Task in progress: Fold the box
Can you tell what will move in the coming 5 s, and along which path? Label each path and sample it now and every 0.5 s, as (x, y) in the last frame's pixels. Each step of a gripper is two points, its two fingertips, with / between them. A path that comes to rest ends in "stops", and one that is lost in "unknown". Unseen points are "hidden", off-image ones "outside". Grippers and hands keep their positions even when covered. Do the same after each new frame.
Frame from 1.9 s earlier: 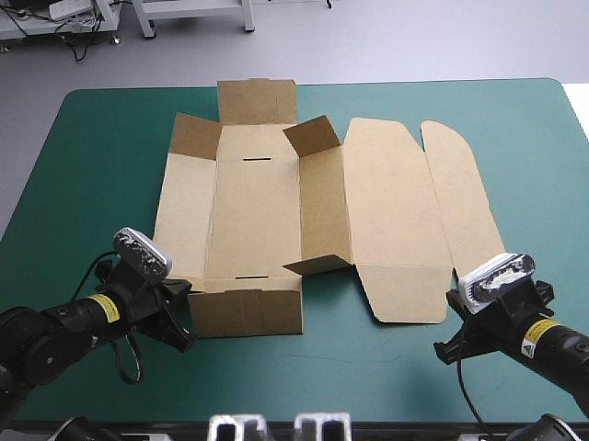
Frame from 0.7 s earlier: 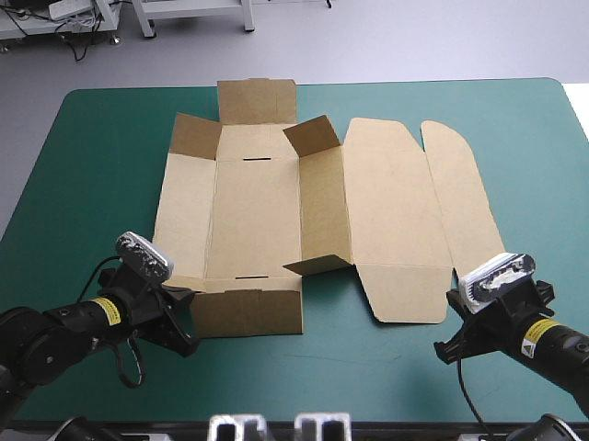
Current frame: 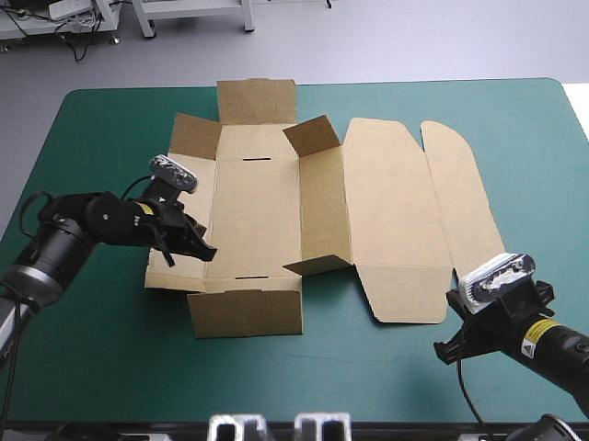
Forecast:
brown cardboard box: (313, 208) (313, 208) (313, 208) (314, 208) (321, 210) (329, 221) (328, 241) (327, 260) (318, 271) (306, 276) (306, 275)
left gripper: (203, 227)/(205, 232) (170, 228)/(170, 233) (137, 229)/(136, 234) (173, 234)/(169, 238) (197, 228)/(193, 231) (210, 207)/(206, 209) (229, 191)/(228, 188) (249, 175)/(250, 168) (253, 167)/(254, 158) (248, 167)/(248, 158) (248, 172)/(248, 163)
right gripper: (447, 296)/(451, 291) (447, 296)/(451, 291) (447, 296)/(451, 291) (446, 299)/(449, 294) (443, 298)/(447, 294) (443, 279)/(447, 274) (446, 235)/(450, 230) (450, 191)/(453, 186) (450, 150)/(454, 145) (446, 118)/(449, 112) (427, 108)/(430, 103)

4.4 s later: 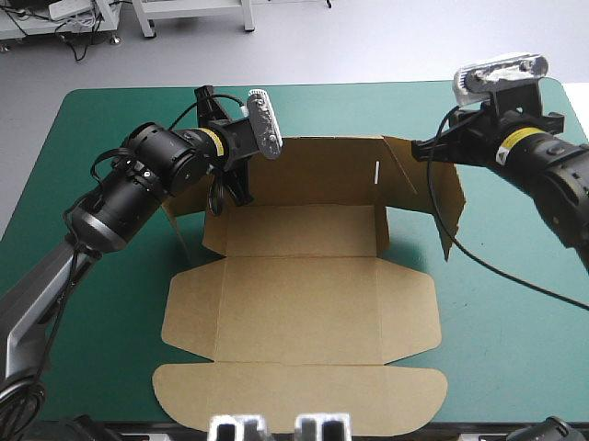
left gripper: (248, 166)/(248, 157) (248, 171)/(248, 162) (248, 175)/(248, 166) (249, 178)/(248, 169) (251, 178)/(250, 169) (251, 178)/(250, 169) (251, 180)/(250, 171) (250, 183)/(249, 174) (258, 192)/(257, 183) stops
right gripper: (449, 119)/(453, 114) (430, 110)/(433, 105) (412, 101)/(414, 96) (392, 95)/(394, 91) (380, 131)/(382, 127) (381, 158)/(382, 153) (376, 187)/(377, 181) (371, 215)/(371, 210) (372, 226)/(373, 221) (369, 230)/(381, 221) (362, 219)/(378, 214)

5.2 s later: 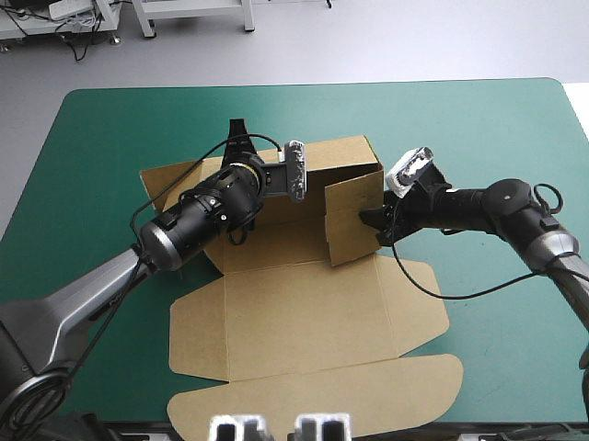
brown cardboard box: (301, 280) (312, 285) (323, 290) (331, 294) (330, 295) (330, 296) (336, 293) (343, 290) (350, 287) (341, 292) (341, 292)
left gripper: (261, 188)/(260, 179) (279, 195)/(276, 184) (297, 201)/(293, 189) (296, 198)/(292, 186) (225, 161)/(224, 151) (155, 125)/(156, 117) (146, 131)/(147, 124) (137, 137)/(138, 131) (128, 143)/(129, 139) stops
right gripper: (359, 215)/(376, 210) (363, 208)/(379, 203) (367, 201)/(382, 196) (370, 196)/(384, 190) (372, 196)/(384, 191) (374, 196)/(385, 192) (378, 190)/(389, 187) (382, 185)/(393, 182) (386, 180)/(398, 177) (384, 168)/(417, 159) (408, 147)/(436, 135)

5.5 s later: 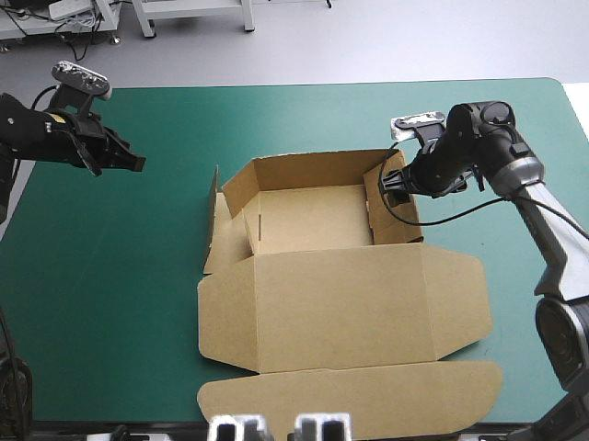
brown cardboard box: (341, 292) (341, 292) (349, 285) (363, 268) (368, 247) (373, 226) (377, 218) (387, 217) (376, 210) (369, 204) (350, 201)
left gripper: (129, 149)/(130, 144) (105, 161)/(107, 156) (109, 173)/(111, 168) (133, 188)/(135, 183) (171, 178)/(172, 173) (208, 168)/(209, 163) (233, 158)/(233, 153) (258, 155)/(258, 149) (263, 146)/(262, 140) (270, 151)/(264, 151) (265, 151)/(256, 158)
right gripper: (396, 203)/(429, 193) (392, 207)/(418, 203) (399, 198)/(410, 195) (409, 172)/(420, 168) (429, 152)/(440, 148) (448, 132)/(459, 128) (456, 123)/(467, 119) (454, 119)/(465, 116) (444, 115)/(455, 111) (426, 115)/(437, 112) (402, 118)/(413, 115)

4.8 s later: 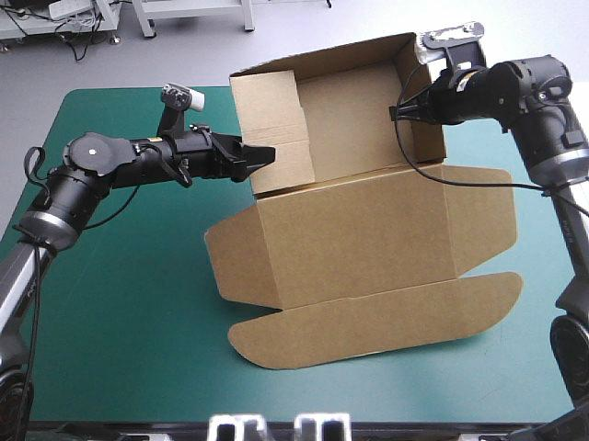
brown cardboard box: (364, 199) (322, 207) (310, 228) (317, 287) (317, 296) (318, 305) stops
left gripper: (275, 154)/(265, 158) (243, 146)/(234, 158) (229, 167)/(210, 167) (246, 204)/(228, 203) (248, 221)/(224, 213) (250, 237)/(220, 223) (249, 233)/(220, 219) (212, 190)/(200, 181) (168, 191)/(166, 184) (134, 233)/(131, 228) (118, 253)/(115, 249)
right gripper: (413, 115)/(424, 112) (378, 125)/(389, 122) (370, 141)/(381, 139) (384, 202)/(395, 200) (382, 218)/(402, 212) (381, 234)/(409, 224) (378, 224)/(411, 213) (389, 200)/(420, 188) (394, 201)/(424, 190) (387, 219)/(419, 209) (383, 230)/(407, 224)

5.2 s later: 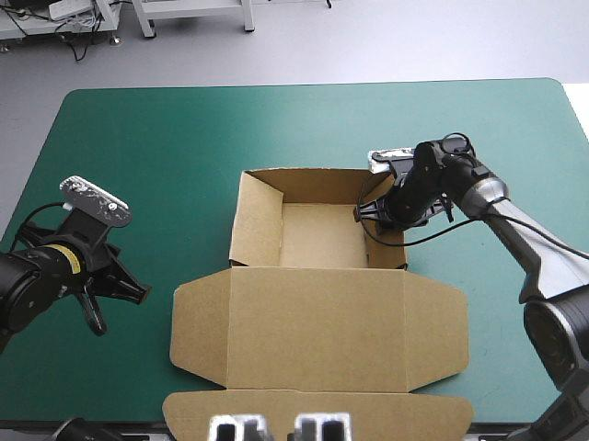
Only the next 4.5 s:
brown cardboard box: (318, 308) (342, 310) (393, 281) (450, 251) (498, 239) (500, 240) stops
left gripper: (118, 254)/(115, 249) (119, 254)/(116, 249) (121, 255)/(118, 250) (122, 255)/(119, 250) (124, 255)/(121, 250) (125, 255)/(122, 250) (126, 255)/(124, 251) (127, 255)/(124, 251) (131, 254)/(129, 250) (141, 260)/(138, 255)
right gripper: (383, 233)/(399, 230) (387, 226)/(399, 223) (420, 182)/(431, 177) (499, 158)/(510, 155) (577, 164)/(587, 164) outside outside (577, 84)/(587, 83) (561, 88)/(572, 82) (507, 152)/(514, 143)

